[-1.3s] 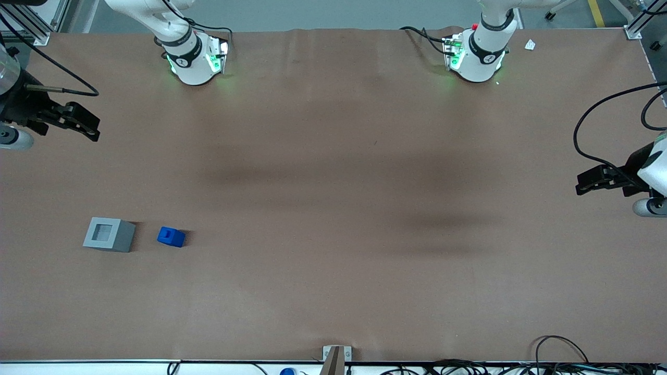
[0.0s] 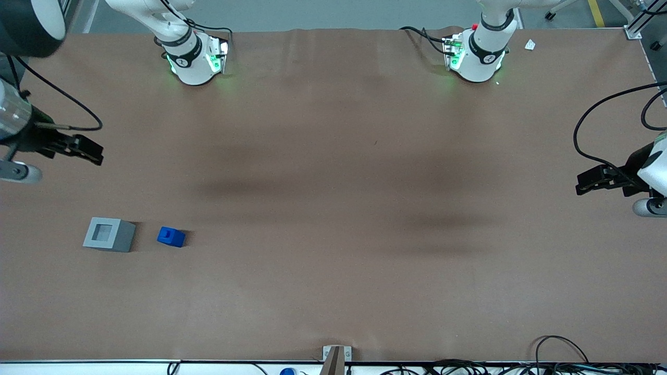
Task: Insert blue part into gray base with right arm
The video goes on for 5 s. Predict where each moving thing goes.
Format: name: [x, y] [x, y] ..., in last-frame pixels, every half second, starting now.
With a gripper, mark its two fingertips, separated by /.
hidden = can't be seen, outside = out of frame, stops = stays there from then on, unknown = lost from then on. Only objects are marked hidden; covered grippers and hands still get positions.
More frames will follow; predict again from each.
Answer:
blue block part: [171, 236] [171, 236] [171, 236] [172, 238] [173, 239] [174, 240] [174, 240] [169, 240] [144, 233] [113, 231] [103, 227]
gripper: [57, 155]/[99, 161] [100, 192]/[136, 196] [124, 210]/[153, 216] [146, 222]/[173, 227] [156, 227]/[181, 233] [163, 231]/[180, 235] [165, 230]/[180, 234] [165, 231]/[179, 234] [131, 226]/[147, 228] [101, 223]/[116, 224] [87, 219]/[103, 220]

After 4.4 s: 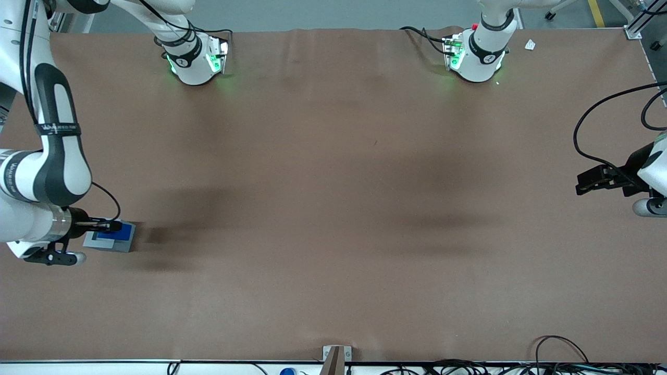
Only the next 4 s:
blue block part: [115, 231] [104, 227] [94, 223] [96, 229] stops
gripper: [104, 225]/[119, 226] [88, 219]/[104, 220] [82, 217]/[98, 218] [83, 223]/[99, 223] [83, 224]/[99, 225] [85, 226]/[101, 227] [82, 229]/[106, 231] [46, 224]/[79, 226] outside/[41, 172]

